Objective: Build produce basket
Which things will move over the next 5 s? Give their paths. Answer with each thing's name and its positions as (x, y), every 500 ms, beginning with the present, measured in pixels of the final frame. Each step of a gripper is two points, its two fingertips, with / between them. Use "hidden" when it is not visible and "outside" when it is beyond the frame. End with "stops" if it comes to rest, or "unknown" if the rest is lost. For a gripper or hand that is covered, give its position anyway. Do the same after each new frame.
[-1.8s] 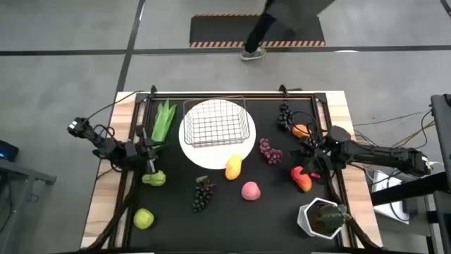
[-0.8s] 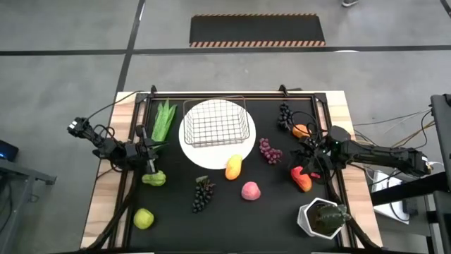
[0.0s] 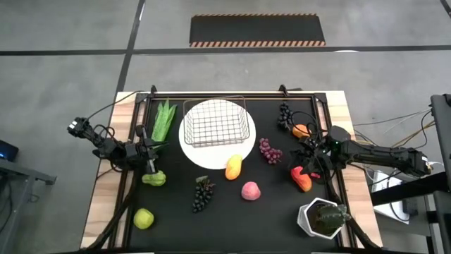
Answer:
left gripper: (168, 143)/(168, 145) (168, 143)/(168, 145) (168, 143)/(168, 145) (165, 141)/(165, 143) (162, 141)/(162, 143) (156, 147)/(156, 149) (154, 145)/(154, 147) stops
right gripper: (290, 152)/(290, 154) (290, 152)/(290, 154) (290, 152)/(290, 154) (290, 147)/(290, 149) (290, 139)/(287, 146) (286, 127)/(278, 153) (284, 128)/(276, 154) (276, 131)/(274, 149) (272, 133)/(273, 148) stops

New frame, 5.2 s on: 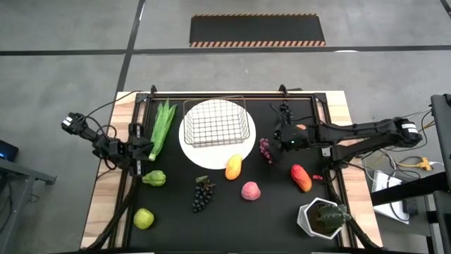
red grape bunch: (270, 152) (270, 152) (270, 152) (268, 151) (266, 146) (253, 138) (240, 129) (230, 117) (227, 114) (224, 117) (222, 119)
right gripper: (273, 137)/(271, 152) (272, 139)/(270, 155) (270, 143)/(268, 157) (268, 147)/(266, 155) (267, 141)/(266, 149) (257, 128)/(256, 133) (243, 116)/(243, 121) (228, 109)/(228, 116) (226, 108)/(226, 115) (228, 105)/(228, 118) (234, 115)/(233, 126)

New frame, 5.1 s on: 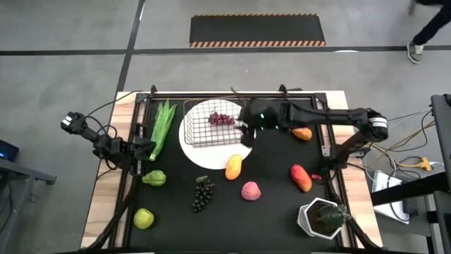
long green leafy vegetable: (161, 128) (161, 128) (161, 128) (161, 128) (161, 128) (161, 128) (161, 127) (161, 124) (160, 120) (160, 102) (175, 81)
left gripper: (156, 143)/(156, 145) (163, 121)/(163, 123) (182, 129)/(183, 132) (202, 138)/(202, 140) (210, 143)/(213, 146) (178, 136)/(190, 140) (158, 132)/(175, 136) (158, 131)/(171, 134) (158, 130)/(167, 133) (156, 118)/(164, 120) (172, 103)/(179, 105)
right gripper: (235, 117)/(235, 128) (240, 140)/(240, 149) (241, 140)/(241, 148) (242, 140)/(242, 148) (242, 140)/(242, 148) (243, 139)/(243, 149) stops

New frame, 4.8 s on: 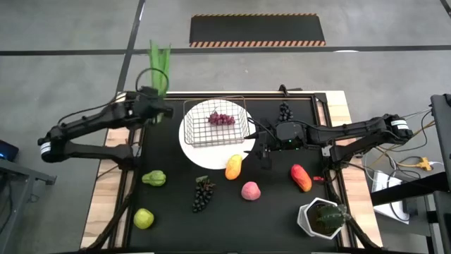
long green leafy vegetable: (159, 82) (198, 80) (209, 93) (218, 105) (215, 104) (212, 104) (210, 103) (201, 99) (196, 100) (195, 102) (189, 102)
left gripper: (155, 104)/(163, 106) (198, 102)/(202, 104) (206, 110)/(209, 114) (214, 119)/(216, 126) (214, 120)/(216, 126) (210, 119)/(214, 127) (202, 117)/(208, 131) (187, 113)/(195, 127) (180, 111)/(187, 125) stops
right gripper: (244, 138)/(244, 152) (244, 138)/(244, 152) (239, 136)/(239, 150) (233, 126)/(231, 143) (224, 111)/(219, 128) (218, 103)/(212, 116) (215, 102)/(211, 107) (204, 99)/(200, 103) (198, 101)/(194, 105) (199, 101)/(192, 109) (197, 97)/(192, 104)

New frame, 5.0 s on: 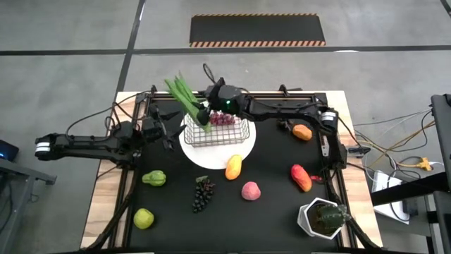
left gripper: (181, 111)/(187, 125) (192, 114)/(196, 128) (206, 111)/(210, 126) (208, 103)/(214, 117) (207, 100)/(213, 114) (207, 99)/(212, 112) (206, 98)/(211, 110) (205, 96)/(211, 106) (204, 95)/(211, 103) stops
right gripper: (197, 97)/(192, 104) (191, 116)/(191, 130) (198, 124)/(198, 138) (199, 122)/(199, 132) (204, 121)/(204, 130) (210, 121)/(210, 129) (216, 121)/(216, 129) (212, 119)/(212, 126) (207, 118)/(207, 124) (205, 117)/(204, 122) (201, 119)/(200, 125)

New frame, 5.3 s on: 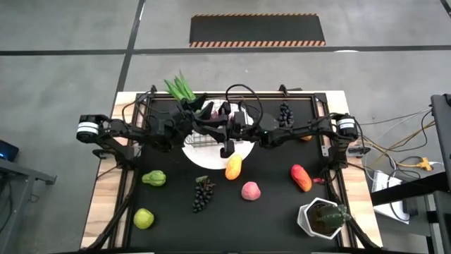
pink peach: (251, 191) (251, 191) (251, 191) (251, 191) (251, 191) (251, 191) (251, 191) (251, 191) (247, 189) (243, 182) (249, 171)
left gripper: (206, 94)/(213, 102) (211, 111)/(213, 125) (212, 131)/(214, 146) (216, 149)/(217, 164) (220, 169)/(217, 185) (221, 169)/(218, 188) (219, 170)/(216, 188) (219, 170)/(216, 188) (222, 169)/(218, 187) (224, 169)/(221, 188) (231, 167)/(230, 186)
right gripper: (199, 120)/(198, 126) (234, 118)/(232, 129) (272, 115)/(267, 132) (275, 124)/(271, 139) (270, 145)/(268, 160) (261, 176)/(261, 194) (251, 181)/(254, 200) (248, 183)/(252, 200) (246, 181)/(249, 197) (246, 173)/(249, 190) (254, 159)/(257, 181)

